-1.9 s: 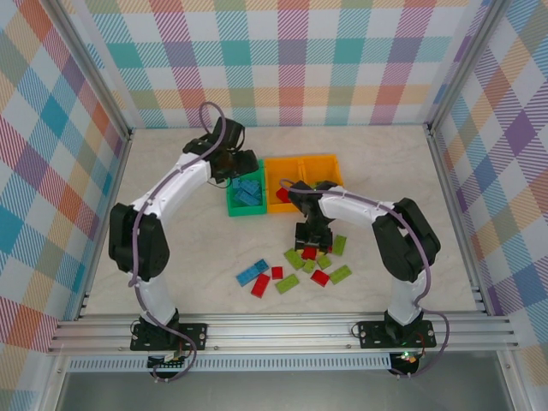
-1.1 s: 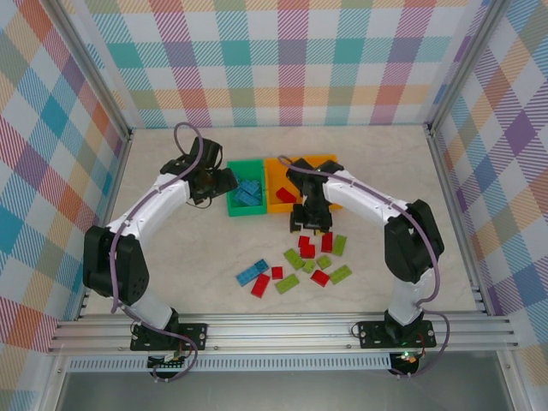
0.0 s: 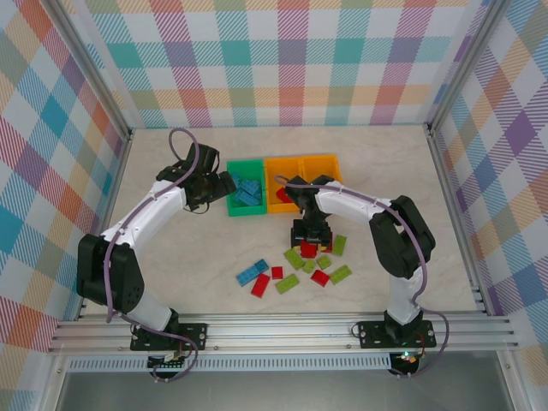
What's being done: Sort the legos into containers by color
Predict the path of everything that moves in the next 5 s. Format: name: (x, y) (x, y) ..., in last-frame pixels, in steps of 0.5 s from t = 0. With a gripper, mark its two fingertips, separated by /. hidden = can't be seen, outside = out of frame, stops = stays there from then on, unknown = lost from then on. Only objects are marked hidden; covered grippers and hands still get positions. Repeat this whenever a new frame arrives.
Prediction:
red lego brick: (308, 251) (308, 253) (310, 253) (305, 232) (300, 210) (293, 190) (287, 191) stops
long red lego brick: (327, 241) (327, 241) (327, 241) (327, 241) (327, 241) (327, 241) (327, 241) (327, 241) (326, 242) (325, 242) (317, 221)
robot's left gripper: (202, 199)/(227, 187) (201, 200)/(226, 188) (200, 201)/(225, 189) (200, 203)/(224, 191) (199, 204)/(224, 192) (200, 215)/(225, 204) (207, 222)/(233, 212) stops
robot's right gripper: (298, 249)/(316, 249) (299, 252)/(316, 252) (302, 254)/(315, 254) (305, 253)/(317, 252) (296, 224)/(308, 224) (287, 188)/(298, 190) (275, 184)/(298, 190) (311, 215)/(332, 217) (318, 235)/(334, 236) (319, 238)/(331, 239) (314, 219)/(322, 220)

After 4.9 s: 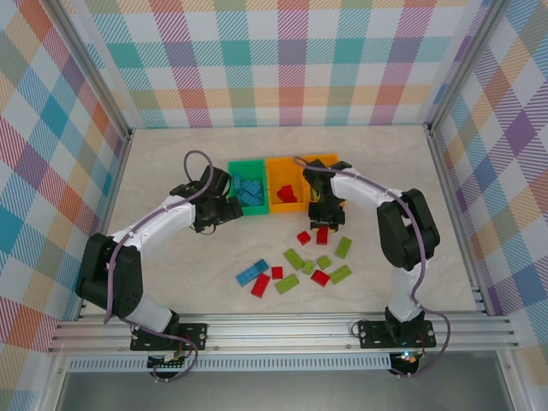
small red lego brick: (304, 237) (304, 237) (304, 237) (304, 237) (304, 237) (304, 238) (298, 215) (291, 189) (286, 182) (279, 183) (275, 184)
long red lego brick: (322, 235) (299, 168) (293, 176) (289, 177) (286, 177) (286, 177) hidden hidden (286, 177) stops
robot's left gripper: (209, 223)/(235, 213) (209, 223)/(235, 214) (209, 223)/(235, 213) (209, 223)/(235, 213) (210, 223)/(236, 214) (210, 224)/(237, 214) (210, 224)/(237, 214) (210, 225)/(236, 216) (212, 228)/(239, 219) (211, 232)/(239, 223) (211, 233)/(239, 224)
robot's right gripper: (318, 230)/(326, 231) (295, 163)/(303, 165) (284, 167)/(303, 170) (296, 189)/(318, 188) (291, 242)/(312, 236) (295, 245)/(312, 239) (300, 240)/(308, 237) (284, 179)/(293, 178) (277, 181)/(292, 182) (282, 204)/(305, 200) (302, 270)/(320, 256)

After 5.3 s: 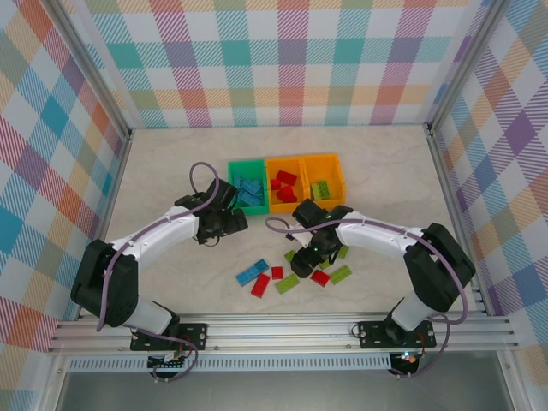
small green lego brick: hidden hidden hidden hidden hidden (322, 188) (321, 188) hidden (333, 194) (333, 194) hidden
robot's left gripper: (211, 234)/(239, 225) (211, 234)/(239, 225) (211, 234)/(239, 225) (211, 234)/(238, 224) (211, 233)/(239, 225) (216, 233)/(245, 227) (253, 225)/(280, 234) (245, 233)/(274, 242) (217, 235)/(248, 235) (213, 236)/(243, 234) (212, 236)/(243, 234)
robot's right gripper: (299, 271)/(315, 256) (299, 273)/(311, 258) (302, 275)/(312, 262) (301, 264)/(307, 257) (313, 199)/(321, 197) (314, 192)/(323, 192) (311, 187)/(333, 189) (295, 240)/(317, 231) (283, 265)/(302, 253) (281, 262)/(299, 250) (286, 260)/(301, 250)

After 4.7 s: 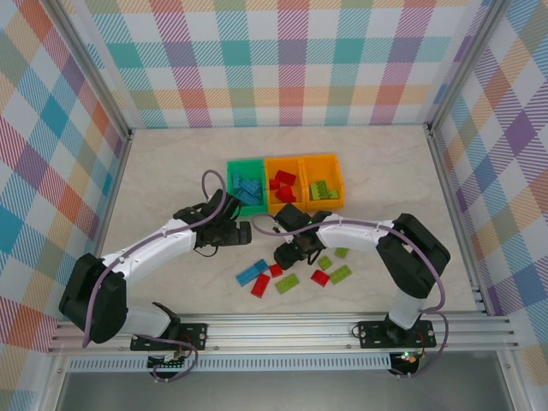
robot's left gripper: (213, 236)/(243, 234) (212, 236)/(243, 234) (213, 244)/(243, 243) (217, 245)/(247, 246) (237, 245)/(264, 253) (247, 252)/(268, 263) (248, 255)/(266, 269) (251, 259)/(265, 271) (253, 261)/(263, 270) (258, 259)/(264, 264) (257, 235)/(265, 240)
robot's right gripper: (283, 261)/(300, 250) (287, 260)/(300, 250) (293, 250)/(300, 246) (315, 175)/(323, 174) (317, 183)/(328, 183) (314, 182)/(337, 182) (316, 184)/(339, 186) (316, 181)/(340, 183) (316, 178)/(341, 180) (317, 178)/(342, 180) (321, 186)/(346, 188)

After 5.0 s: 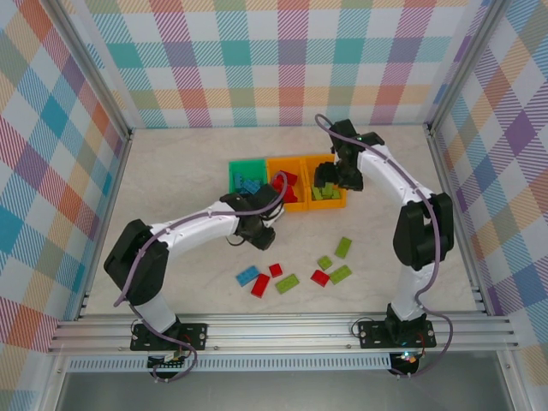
long blue lego brick: (247, 275) (247, 275) (247, 275) (247, 275) (247, 275) (247, 275) hidden hidden hidden hidden (255, 177)
robot's left gripper: (257, 236)/(265, 241) (247, 187)/(256, 189) (240, 187)/(264, 188) (229, 220)/(252, 231) (227, 244)/(244, 263) (234, 263)/(246, 284) (240, 263)/(250, 283) (239, 268)/(248, 285) (240, 269)/(246, 276) (242, 224)/(249, 228) (245, 175)/(254, 176)
robot's right gripper: (321, 186)/(345, 188) (325, 198)/(351, 201) (328, 213)/(354, 215) (330, 219)/(356, 221) (330, 220)/(356, 223) (330, 221)/(357, 223) (330, 220)/(356, 222) (330, 217)/(357, 219) (335, 218)/(362, 221) (337, 224)/(363, 227) (336, 240)/(360, 244)

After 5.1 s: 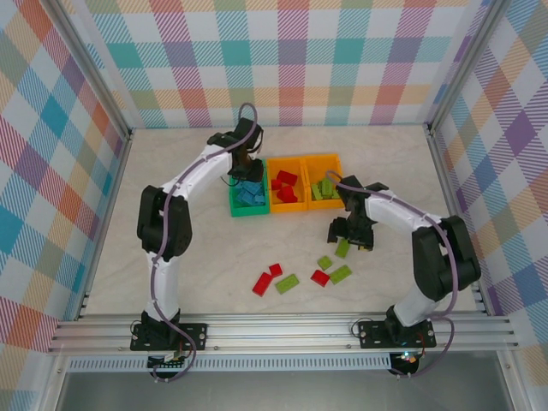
long green lego brick: (343, 247) (343, 247) (339, 215) (335, 183) (324, 186) (323, 188) stops
robot's left gripper: (247, 175)/(255, 177) (242, 180)/(263, 180) (226, 176)/(254, 175) (218, 208)/(246, 207) (225, 227)/(252, 230) (247, 246)/(272, 253) (262, 259)/(286, 264) (267, 268)/(288, 272) (267, 270)/(285, 273) (269, 269)/(284, 272) (275, 255)/(286, 257)
robot's right gripper: (335, 243)/(358, 248) (331, 249)/(352, 256) (338, 249)/(347, 251) (330, 183)/(339, 186) (315, 178)/(334, 182) (322, 189)/(345, 194) (325, 197)/(348, 201) (325, 196)/(349, 201) (326, 196)/(351, 200) (329, 198)/(353, 202) (331, 199)/(355, 203)

